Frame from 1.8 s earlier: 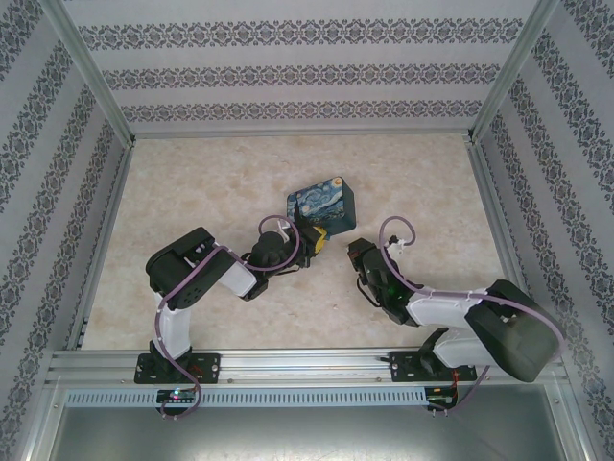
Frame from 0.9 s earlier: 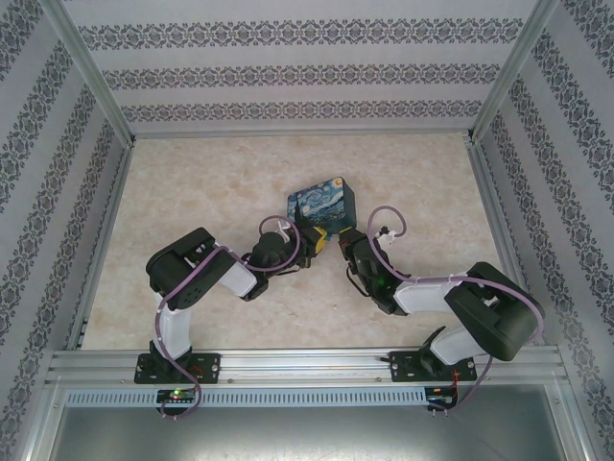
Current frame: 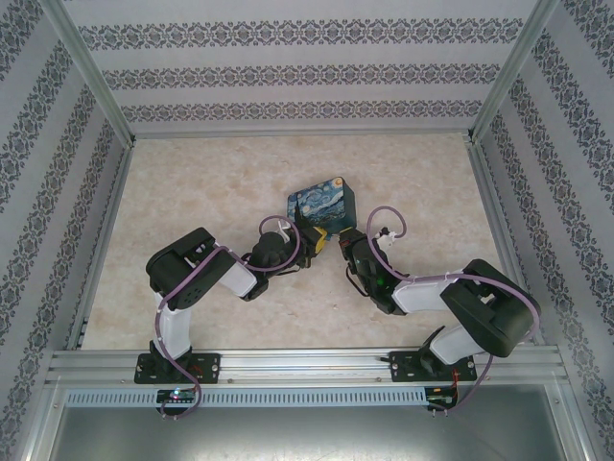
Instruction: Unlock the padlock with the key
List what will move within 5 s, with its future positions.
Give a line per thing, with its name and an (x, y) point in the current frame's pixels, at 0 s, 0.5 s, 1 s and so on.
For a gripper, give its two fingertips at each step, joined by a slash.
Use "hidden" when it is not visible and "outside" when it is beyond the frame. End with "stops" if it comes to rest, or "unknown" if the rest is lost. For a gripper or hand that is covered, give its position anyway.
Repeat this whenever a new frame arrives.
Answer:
small blue padlock: (327, 237) (327, 237) (327, 237) (327, 237) (327, 237) (327, 237) (326, 237) (323, 242) hidden (315, 240) hidden
robot's left gripper: (325, 235)/(325, 234) (325, 235)/(325, 234) (325, 235)/(325, 234) (325, 235)/(325, 234) (325, 235)/(325, 234) (324, 234)/(324, 233) (324, 235)/(324, 233) (322, 238)/(323, 237) (314, 246)/(320, 242) (298, 259)/(311, 250) (321, 236)/(325, 228)
robot's right gripper: (345, 231)/(345, 231) (344, 233)/(344, 233) (344, 233)/(344, 233) (344, 232)/(344, 232) (344, 230)/(344, 231) (343, 229)/(343, 230) (339, 233)/(339, 234) (358, 248)/(358, 249) (365, 245)/(366, 246) (354, 241)/(355, 241) (342, 223)/(342, 223)

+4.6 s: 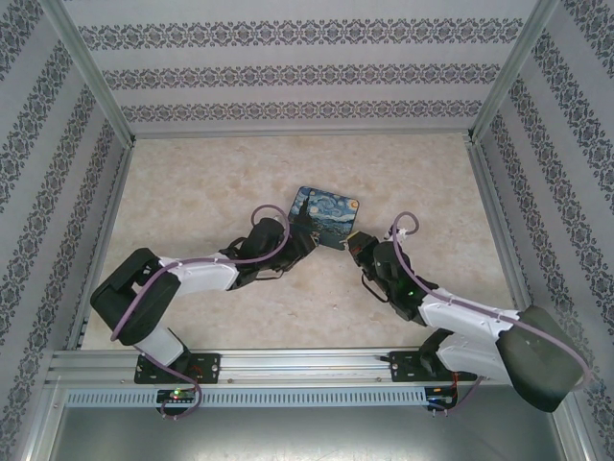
robot's left gripper: (303, 254)/(314, 245) (324, 233)/(327, 226) (331, 223)/(333, 220) (331, 223)/(331, 223) (319, 216)/(319, 216) (322, 214)/(322, 214) (323, 215)/(323, 215) (324, 215)/(324, 215) (324, 214)/(324, 214) (324, 214)/(324, 214) (304, 218)/(312, 211)
robot's right gripper: (351, 236)/(351, 236) (341, 222)/(341, 222) (339, 221)/(339, 221) (344, 211)/(348, 225) (343, 216)/(353, 228) (326, 219)/(330, 225) (324, 218)/(326, 222) (324, 218)/(325, 220) (324, 218)/(325, 220) (324, 220)/(324, 220) (327, 232)/(328, 232)

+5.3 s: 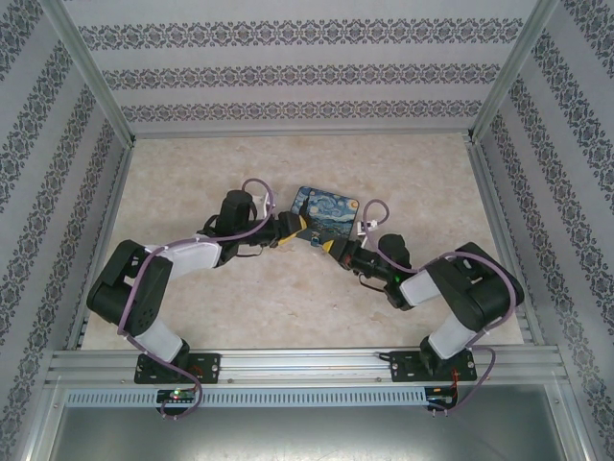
Starry Night patterned box: (324, 218) (323, 214) (322, 211) (320, 207) (322, 204) (323, 202) (324, 200) stops
robot's left gripper: (296, 233)/(305, 226) (289, 241)/(301, 235) (298, 250)/(312, 247) (302, 246)/(318, 247) (308, 235)/(324, 239) (314, 229)/(330, 234) (312, 225)/(328, 231) (321, 224)/(336, 226) (320, 224)/(332, 223) stops
robot's right gripper: (325, 245)/(325, 245) (333, 238)/(333, 239) (340, 223)/(341, 223) (339, 203)/(339, 204) stops

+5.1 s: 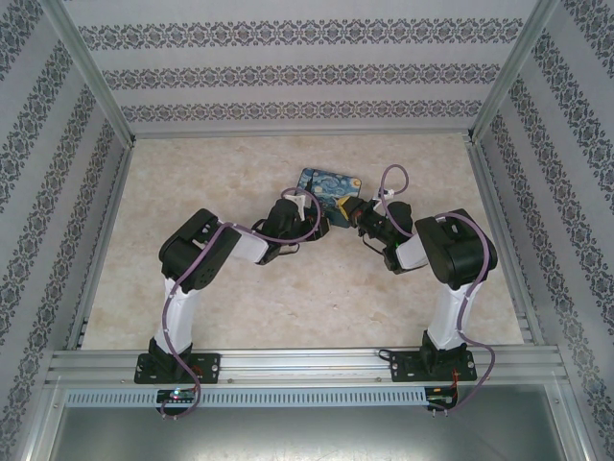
robot's right gripper: (340, 201)/(340, 201) (340, 201)/(340, 201) (340, 201)/(340, 202) (340, 201)/(340, 202) (341, 201)/(341, 202) (341, 201)/(341, 202) (341, 201)/(341, 202) (341, 201)/(341, 201) (341, 201)/(341, 201) (348, 228)/(348, 228) (337, 249)/(337, 250)

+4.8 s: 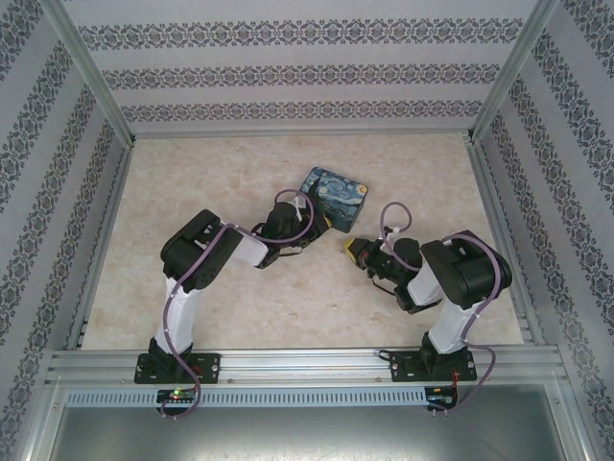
Starry Night patterned box: (332, 199) (339, 209) stops

